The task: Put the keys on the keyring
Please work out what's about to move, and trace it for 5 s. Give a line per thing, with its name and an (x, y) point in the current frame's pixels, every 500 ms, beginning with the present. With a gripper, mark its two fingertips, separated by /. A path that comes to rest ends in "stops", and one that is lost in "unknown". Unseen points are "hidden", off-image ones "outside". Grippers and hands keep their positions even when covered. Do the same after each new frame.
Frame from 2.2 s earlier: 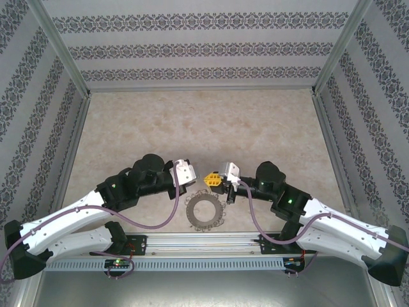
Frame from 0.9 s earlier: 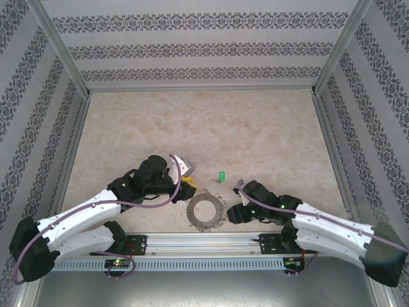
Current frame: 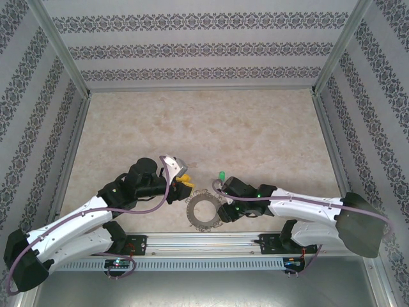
metal disc with keyrings: (205, 210) (205, 210) (205, 208) (205, 206) (204, 204) (189, 202) (182, 204) (184, 203) (189, 200) (188, 201) (190, 206)
robot's left gripper: (190, 179)/(195, 186) (190, 179)/(194, 186) (189, 178)/(193, 185) (187, 176)/(192, 183) (184, 175)/(187, 182) (184, 180)/(186, 189) (186, 186)/(187, 193) (188, 191)/(188, 192) (187, 188)/(187, 188) (185, 189)/(185, 190) (185, 195)/(185, 195)
robot's right gripper: (222, 215)/(227, 212) (222, 215)/(225, 213) (221, 216)/(224, 215) (221, 214)/(221, 214) (203, 194)/(203, 194) (190, 189)/(190, 189) (189, 191)/(189, 191) (189, 191)/(189, 191) (195, 198)/(196, 188) (201, 194)/(202, 186) (197, 193)/(198, 186)

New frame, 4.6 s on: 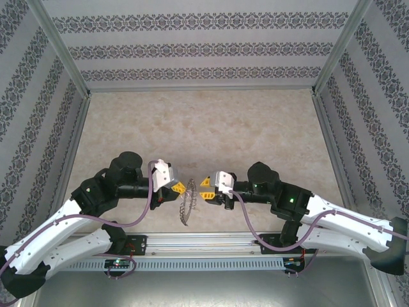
robot's left gripper: (185, 190)/(185, 191) (186, 195)/(186, 195) (188, 193)/(188, 194) (188, 192)/(188, 193) (188, 192)/(188, 193) (188, 192)/(188, 193) (182, 181)/(183, 190) (187, 185)/(188, 193) (189, 186)/(190, 192) stops
robot's right gripper: (200, 194)/(201, 187) (196, 193)/(197, 187) (194, 196)/(194, 190) (195, 195)/(195, 190) (193, 196)/(192, 191) (192, 193)/(192, 193) (196, 186)/(196, 186) (195, 189)/(195, 189) (196, 193)/(196, 193) stops

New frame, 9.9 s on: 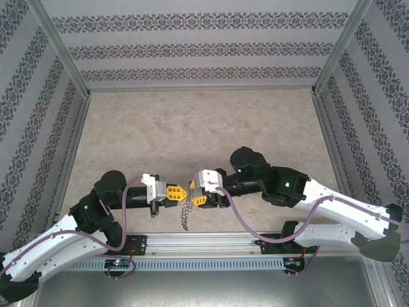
metal disc with keyrings: (188, 206) (187, 200) (182, 196) stops
key with green tag: hidden (220, 177) (220, 177) hidden hidden hidden hidden (217, 186) (217, 186) (211, 182) (205, 178)
robot's left gripper: (187, 195)/(187, 195) (186, 189)/(186, 190) (179, 185)/(179, 185) stops
robot's right gripper: (192, 201)/(191, 189) (218, 166)/(225, 157) (223, 174)/(229, 171) (214, 178)/(219, 174) (218, 180)/(222, 176) (217, 180)/(221, 177) (217, 182)/(221, 178) (216, 185)/(220, 182) (217, 186)/(220, 183) (218, 185)/(219, 185) (210, 180)/(210, 180)

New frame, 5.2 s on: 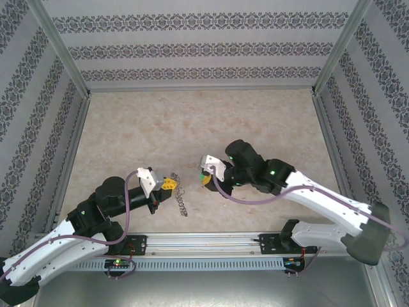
metal disc with keyrings: (180, 195) (182, 198) (181, 195) (180, 194) (180, 195) (179, 195) (179, 196) (179, 196) (184, 199) (188, 203) (188, 203)
key with green tag: (202, 176) (206, 166) (211, 191) (214, 191) (214, 191) (211, 190) (207, 189) (203, 189) (198, 191) (195, 193) (194, 192)
robot's left gripper: (177, 184)/(177, 185) (179, 187)/(179, 187) (177, 186)/(178, 186) (177, 185)/(177, 186) (176, 185)/(177, 186) (176, 185)/(176, 186) (176, 185)/(176, 186) (176, 185)/(176, 186) (182, 191)/(182, 191) (186, 193)/(186, 193) (187, 193)/(187, 193)
robot's right gripper: (203, 183)/(203, 183) (205, 174)/(205, 174) (209, 187)/(209, 186) (208, 190)/(212, 186) (210, 190)/(214, 187) (210, 189)/(210, 189) (208, 184)/(208, 184) (201, 185)/(201, 185) (198, 192)/(198, 192) (193, 191)/(193, 191) (193, 191)/(193, 191)

